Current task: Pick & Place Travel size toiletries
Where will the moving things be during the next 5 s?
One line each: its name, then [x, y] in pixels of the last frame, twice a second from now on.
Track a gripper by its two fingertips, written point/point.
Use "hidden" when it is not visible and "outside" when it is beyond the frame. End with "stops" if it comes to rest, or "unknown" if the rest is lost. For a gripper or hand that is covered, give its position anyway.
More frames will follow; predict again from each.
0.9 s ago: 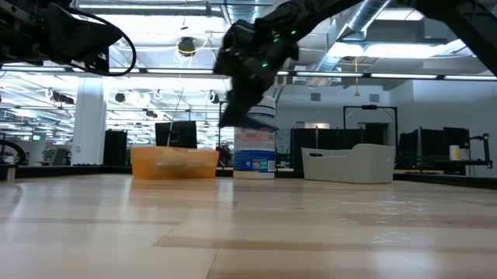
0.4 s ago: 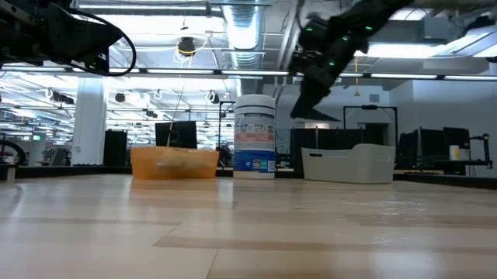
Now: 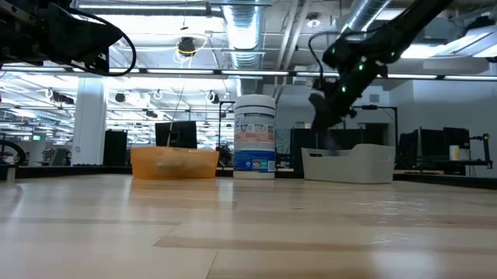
robot's left gripper: [120, 35]/[120, 35] [120, 33]/[120, 33] [120, 32]/[120, 32] [120, 32]/[120, 32] [120, 32]/[120, 32] [120, 32]/[120, 32] outside [106, 17]/[106, 17] [134, 66]/[134, 66] [130, 72]/[130, 72] [130, 72]/[130, 72]
robot's right gripper: [309, 128]/[315, 128] [318, 153]/[326, 152] [322, 140]/[332, 139] [343, 44]/[345, 50] [376, 65]/[376, 66] [377, 88]/[377, 88] [377, 88]/[377, 88] [377, 88]/[377, 88] [376, 94]/[376, 94] [376, 100]/[376, 100] [376, 100]/[376, 100]

